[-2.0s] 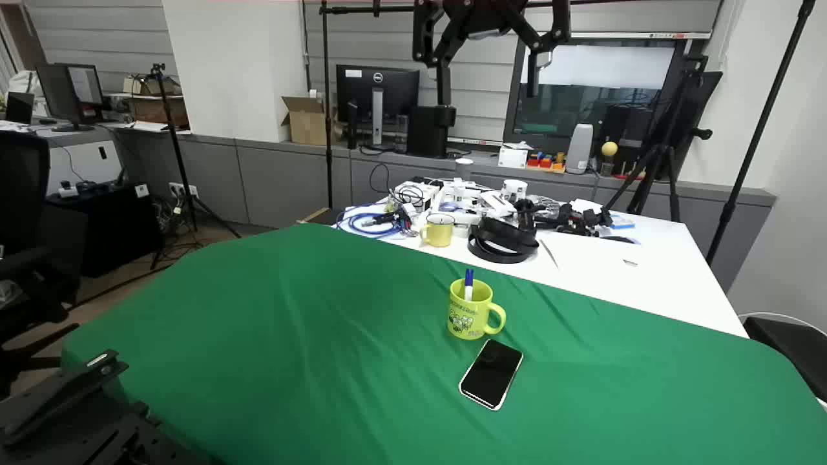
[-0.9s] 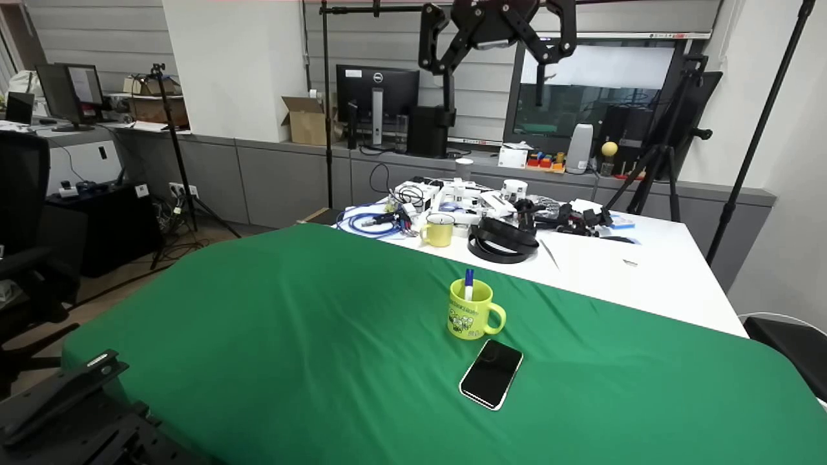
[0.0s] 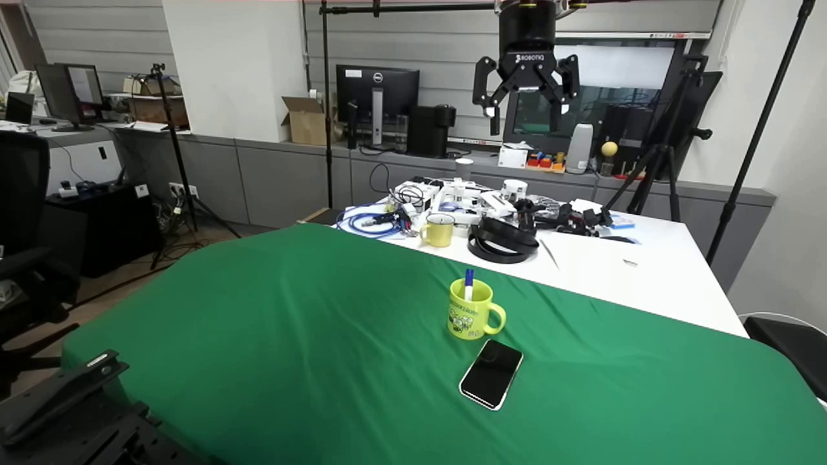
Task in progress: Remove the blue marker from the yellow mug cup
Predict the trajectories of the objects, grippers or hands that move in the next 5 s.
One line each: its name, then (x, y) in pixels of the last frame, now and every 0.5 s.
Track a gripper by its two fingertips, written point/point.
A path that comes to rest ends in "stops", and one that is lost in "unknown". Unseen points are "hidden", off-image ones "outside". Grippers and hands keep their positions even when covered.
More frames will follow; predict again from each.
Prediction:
gripper: (554, 131)/(499, 134) (555, 128)/(500, 132) (539, 179)/(491, 182) (520, 231)/(478, 233) (505, 254)/(463, 251) (498, 266)/(456, 261) (496, 266)/(455, 261) (494, 269)/(453, 264) (491, 272)/(450, 268) (486, 273)/(447, 270) (482, 274)/(450, 272)

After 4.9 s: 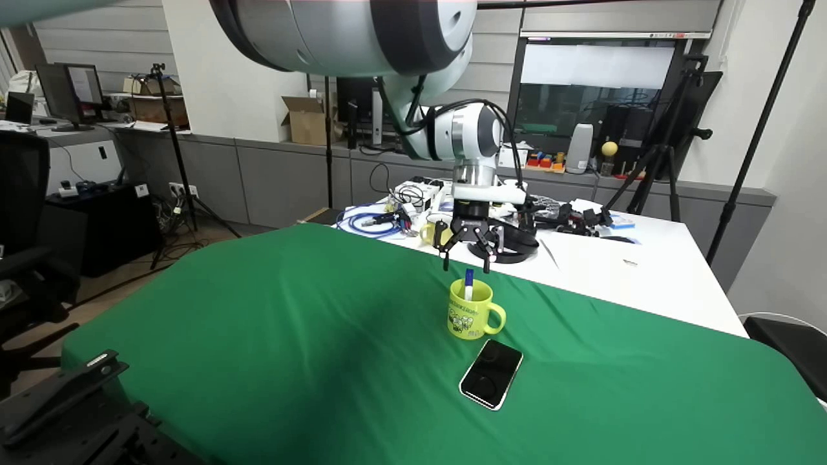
blue-capped white marker: (468, 300) (468, 300) (468, 299) (482, 272) (505, 261) (531, 310) (528, 381) (522, 401) (522, 413) (520, 420) (514, 426)
gripper: (485, 272)/(448, 270) (474, 279)/(457, 278) (472, 279)/(463, 279) (487, 256)/(479, 255) (509, 234)/(499, 234) (538, 284)/(527, 282) (536, 355)/(524, 351) (529, 371)/(518, 367) (531, 385)/(519, 381) (532, 386)/(520, 381) (546, 365)/(509, 353)

